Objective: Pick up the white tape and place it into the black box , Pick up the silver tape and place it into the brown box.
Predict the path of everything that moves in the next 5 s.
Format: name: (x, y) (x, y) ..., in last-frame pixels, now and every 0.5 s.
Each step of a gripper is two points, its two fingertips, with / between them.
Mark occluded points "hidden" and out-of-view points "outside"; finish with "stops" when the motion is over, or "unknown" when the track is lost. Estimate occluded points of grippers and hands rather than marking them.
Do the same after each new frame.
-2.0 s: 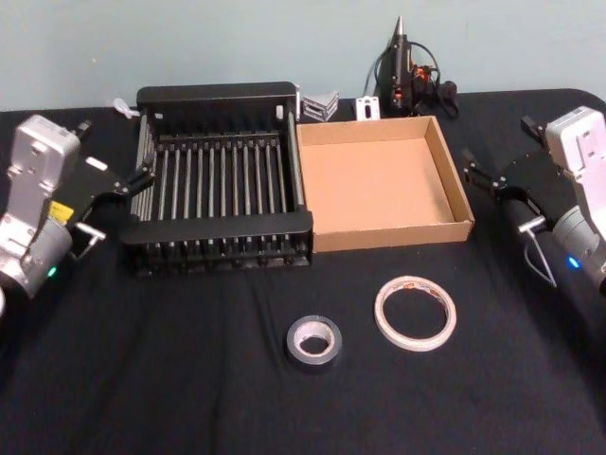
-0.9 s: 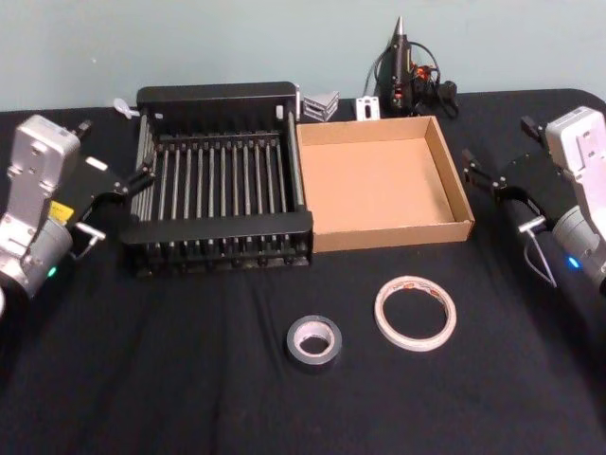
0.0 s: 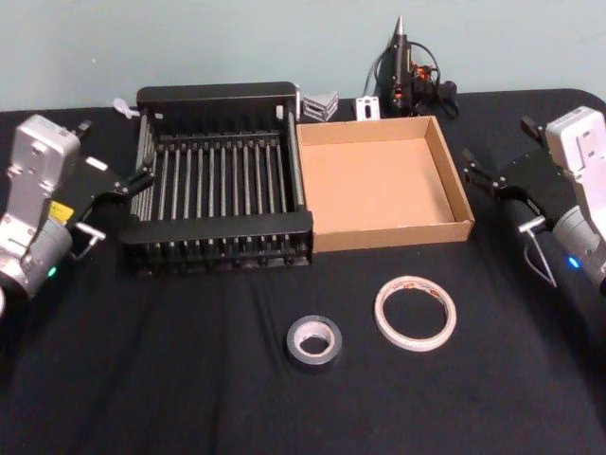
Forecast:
robot's right gripper: (469, 145)/(524, 116) (467, 149)/(523, 120) (459, 184)/(515, 157) (442, 270)/(494, 240) (443, 306)/(492, 277) (437, 309)/(484, 279) (427, 292)/(474, 263) (420, 299)/(465, 269) (419, 305)/(464, 275) (421, 303)/(462, 275) (431, 296)/(452, 282)

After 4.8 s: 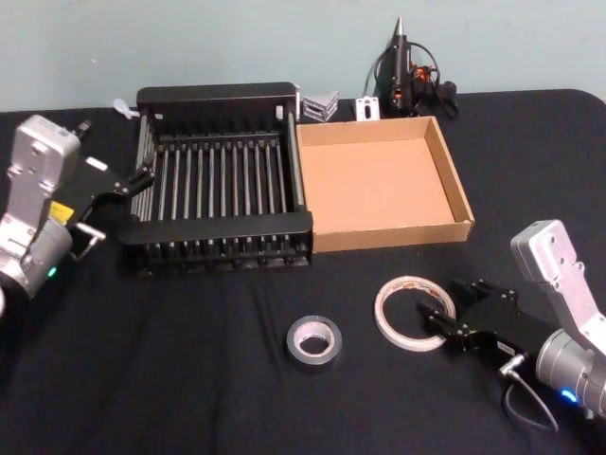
white tape roll: (415, 314) (417, 319) (419, 313) (422, 294) (418, 226) (370, 151) (289, 111) (234, 127) (235, 152) (248, 175) (255, 185)
robot's right gripper: (426, 299)/(456, 278) (439, 292)/(448, 286) (442, 292)/(447, 288) (445, 268)/(450, 264) (447, 187)/(452, 184) (396, 113)/(402, 108) (313, 72)/(318, 67) (256, 92)/(261, 88) (253, 106)/(258, 102) (245, 111)/(263, 94) (235, 119)/(272, 86)

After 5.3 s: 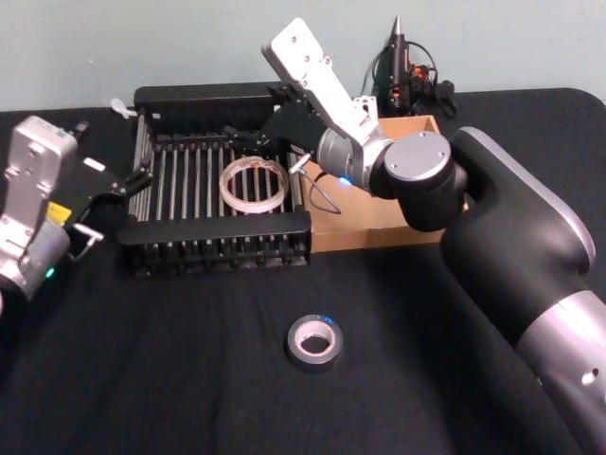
robot's right gripper: (233, 121)/(275, 84) (249, 104)/(293, 67) (325, 111)/(372, 75) (375, 184)/(421, 149) (358, 270)/(397, 226) (326, 309)/(358, 259) (310, 315)/(341, 265) (310, 316)/(341, 267) (312, 320)/(342, 272) (313, 319)/(341, 274) (320, 308)/(334, 285)

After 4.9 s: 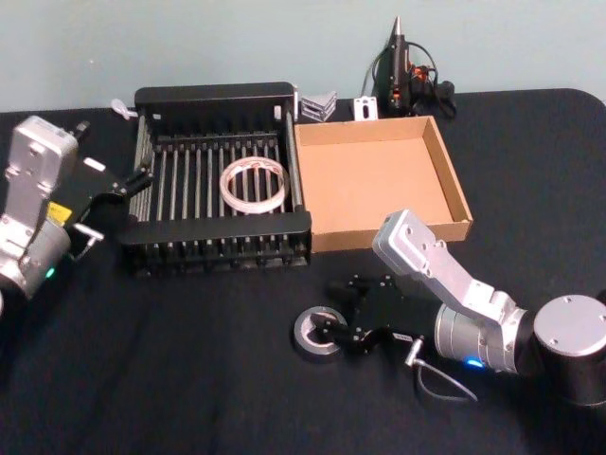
silver tape roll: (320, 334) (322, 329) (325, 324) (340, 267) (355, 210) (370, 153) (369, 161) (368, 170) (367, 176) stops
robot's right gripper: (318, 310)/(335, 282) (327, 300)/(332, 292) (328, 295)/(333, 287) (352, 256)/(357, 247) (393, 157)/(400, 151) (383, 128)/(390, 124) (378, 141)/(385, 137) (371, 142)/(389, 133) (360, 148)/(399, 127) (357, 147)/(403, 123) (385, 119)/(436, 97)

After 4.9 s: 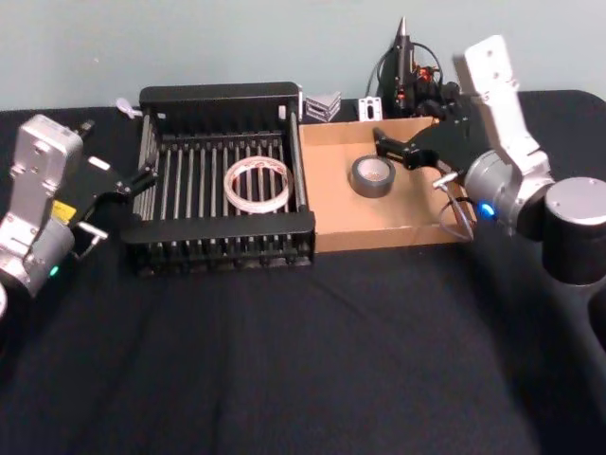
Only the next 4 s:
robot's right gripper: (375, 125)/(424, 102) (418, 120)/(475, 97) (426, 142)/(483, 121) stops

